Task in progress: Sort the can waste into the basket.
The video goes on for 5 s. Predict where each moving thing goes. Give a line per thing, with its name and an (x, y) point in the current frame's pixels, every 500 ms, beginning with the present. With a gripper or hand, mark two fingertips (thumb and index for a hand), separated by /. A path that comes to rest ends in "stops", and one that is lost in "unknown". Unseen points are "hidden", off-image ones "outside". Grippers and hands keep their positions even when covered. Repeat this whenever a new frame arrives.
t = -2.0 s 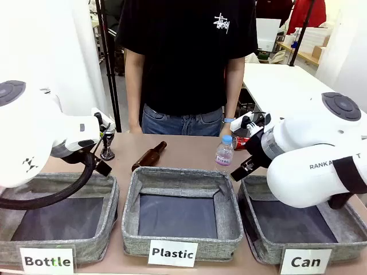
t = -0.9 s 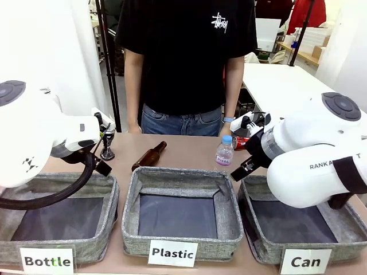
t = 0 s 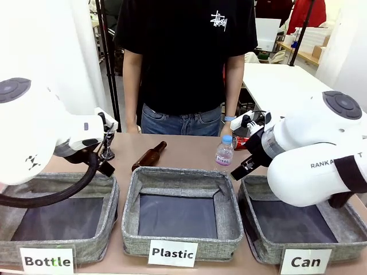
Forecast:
large clear plastic bottle: (51, 117) (51, 117) (51, 117) (51, 117) (74, 113) (112, 108) (150, 102) (167, 123) (170, 162) (173, 201) (176, 214)
hand on the left: (138, 141)/(134, 149) (138, 141)/(133, 149) (126, 136)/(120, 142) (97, 126)/(88, 127) (103, 115)/(94, 120) (131, 103)/(126, 118) (159, 92)/(157, 117) (173, 112)/(168, 136) (177, 153)/(164, 168) (181, 194)/(161, 199) (181, 194)/(150, 205)
hand on the right: (220, 141)/(224, 150) (220, 141)/(223, 150) (219, 141)/(223, 150) (219, 141)/(223, 150) (218, 141)/(222, 150) (218, 142)/(221, 150) (217, 142)/(220, 151) (219, 141)/(223, 150) (224, 140)/(227, 148) (228, 139)/(232, 146) (230, 138)/(234, 146)
robot's left gripper: (113, 175)/(92, 161) (124, 168)/(97, 159) (22, 115)/(14, 132) outside outside outside stops
robot's right gripper: (253, 161)/(234, 175) (282, 162)/(261, 167) (358, 141)/(357, 118) outside outside outside (326, 130)/(313, 111) (311, 129)/(291, 119) (304, 127)/(282, 122) (285, 124)/(263, 125) (278, 124)/(257, 123)

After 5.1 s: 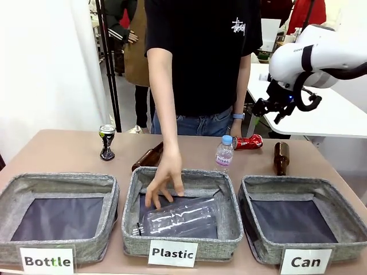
small water bottle with blue cap: (224, 155) (224, 155) (224, 155) (224, 155) (224, 155) (224, 155) (224, 155) (223, 153) (221, 151) (218, 146) (209, 131)
crushed red can: (247, 142) (247, 142) (247, 142) (247, 142) (247, 142) (247, 142) (247, 143) (266, 132) (284, 121) (301, 114) (313, 123)
brown glass bottle: (282, 159) (282, 159) (282, 159) (282, 159) (282, 159) (282, 159) (282, 159) (284, 160) (286, 160) (288, 160) (290, 161)
hand on the left: (181, 194)/(148, 206) (182, 129)/(176, 135) (161, 129)/(157, 135) (138, 140)/(134, 147) (132, 139)/(128, 147) (132, 139)/(128, 147) (132, 139)/(127, 147) (135, 140)/(131, 148) (138, 140)/(134, 148) (142, 140)/(137, 148) (144, 140)/(139, 148)
hand on the right: (231, 137)/(235, 146) (230, 140)/(233, 147) (222, 140)/(226, 148) (212, 139)/(217, 147) (206, 137)/(211, 145) (201, 135)/(205, 141) (196, 132)/(200, 138) (201, 138)/(207, 146) (207, 143)/(214, 154) (211, 144)/(215, 156) (208, 125)/(197, 138)
robot's right gripper: (276, 123)/(255, 123) (267, 124)/(259, 131) (265, 118)/(267, 130) (265, 119)/(267, 131) (251, 127)/(256, 140) (246, 136)/(252, 148) (247, 142)/(251, 149) (248, 145)/(250, 148) (261, 144)/(264, 148) (305, 113)/(306, 117) (312, 128)/(313, 133)

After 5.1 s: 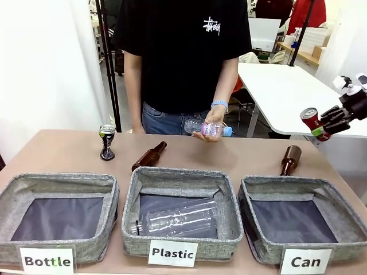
small water bottle with blue cap: (208, 128) (195, 159) (183, 190) (177, 203) stops
crushed red can: (315, 124) (323, 144) (330, 164) (331, 182) (324, 204) (315, 231) stops
hand on the left: (144, 140)/(140, 148) (144, 140)/(140, 148) (144, 139)/(139, 147) (144, 139)/(139, 147) (143, 139)/(138, 147) (140, 139)/(136, 147) (138, 139)/(133, 147) (136, 140)/(132, 148) (137, 140)/(132, 148) (145, 137)/(140, 145) (161, 133)/(155, 143)
hand on the right: (207, 121)/(193, 134) (204, 128)/(182, 141) (200, 134)/(171, 148) (204, 135)/(171, 149) (204, 130)/(179, 142) (201, 131)/(199, 139) (204, 140)/(208, 148) (204, 142)/(208, 150) (206, 142)/(210, 150) (210, 142)/(213, 150) (214, 142)/(218, 151)
robot's right gripper: (312, 129)/(313, 133) (311, 130)/(314, 134) (337, 162)/(347, 170) (333, 178)/(347, 189) (330, 176)/(352, 193) (331, 174)/(358, 193) (317, 159)/(338, 174) (303, 122)/(319, 114) (316, 97)/(336, 79) stops

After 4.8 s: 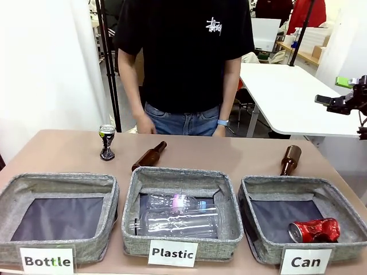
brown glass bottle: (149, 158) (149, 158) (149, 153) (149, 148) (122, 163) (94, 178) (67, 193) (66, 213) (66, 214) (68, 220) (68, 222)
hand on the left: (155, 133)/(150, 142) (170, 132)/(163, 144) (164, 139)/(155, 152) (158, 146)/(148, 159) (133, 159)/(119, 173) (107, 172)/(89, 187) (82, 186)/(60, 202) (88, 194)/(69, 210) (98, 171)/(81, 186) (141, 119)/(140, 126) (137, 129)/(135, 136)
hand on the right: (213, 142)/(216, 150) (217, 143)/(220, 151) (217, 144)/(220, 152) (217, 144)/(221, 152) (217, 143)/(221, 151) (217, 143)/(220, 151) (217, 143)/(220, 151) (217, 141)/(221, 149) (213, 141)/(217, 149) (206, 141)/(210, 149) (204, 141)/(208, 149)
robot's left gripper: outside outside outside outside (39, 123)/(19, 139) (48, 119)/(30, 135) outside outside outside (8, 120)/outside (54, 128)/(39, 141)

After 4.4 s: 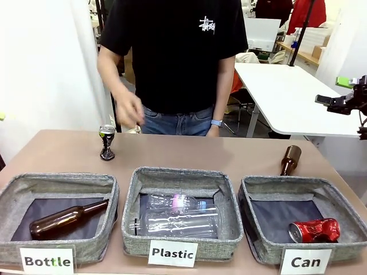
brown glass bottle: (290, 161) (290, 161) (290, 161) (290, 161) (290, 161) (290, 161) (290, 161) (289, 161) (287, 160) (256, 139) (209, 103)
hand on the left: (142, 117)/(141, 124) (138, 127)/(136, 134) (134, 136)/(131, 144) (131, 140)/(127, 148) (133, 140)/(129, 148) (138, 140)/(134, 148) (146, 139)/(141, 147) (149, 136)/(145, 144) (151, 135)/(146, 142) (152, 135)/(148, 142) (159, 134)/(154, 142)
hand on the right: (206, 142)/(210, 150) (205, 141)/(208, 149) (203, 141)/(206, 149) (203, 143)/(206, 151) (203, 142)/(207, 150) (205, 132)/(207, 140) (237, 129)/(248, 138) (270, 153)/(293, 159) (276, 168)/(296, 170) (250, 140)/(262, 149) (210, 95)/(198, 107)
robot's left gripper: (3, 119)/outside (44, 128)/(28, 142) (82, 135)/(67, 143) (84, 134)/(70, 143) (91, 134)/(84, 137) (88, 137)/(87, 129) (89, 135)/(87, 126) (90, 143)/(89, 133) (96, 151)/(94, 139) (102, 156)/(101, 143) (106, 157)/(103, 145)

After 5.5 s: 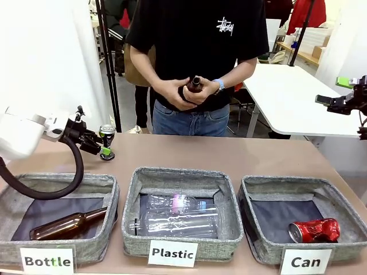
crushed black and green can: (107, 142) (107, 142) (107, 141) (104, 137) (56, 117) hidden hidden hidden hidden hidden (80, 107)
brown glass bottle: (194, 87) (194, 81) (194, 81) (194, 80) (170, 89) (92, 140) (40, 195) (35, 213) stops
hand on the left: (189, 79)/(196, 106) (194, 76)/(201, 97) (195, 74)/(198, 94) (197, 72)/(196, 92) (174, 80)/(173, 102) (103, 132)/(87, 141) (59, 185)/(30, 189) (59, 190)/(28, 198) (102, 158)/(82, 165) (149, 131)/(144, 135) (134, 139)/(129, 147)
hand on the right: (197, 77)/(185, 92) (202, 73)/(183, 87) (208, 107)/(203, 117) (215, 137)/(220, 144) (219, 140)/(222, 148) (219, 141)/(222, 149) (218, 139)/(221, 147) (217, 139)/(220, 147) (214, 141)/(217, 149) (207, 143)/(211, 151) (202, 141)/(206, 149)
robot's left gripper: (110, 153)/(107, 143) (116, 151)/(113, 140) (118, 149)/(117, 145) (119, 144)/(119, 142) (79, 121)/(79, 121) outside outside outside outside (14, 104)/(14, 104) (117, 115)/(117, 115)

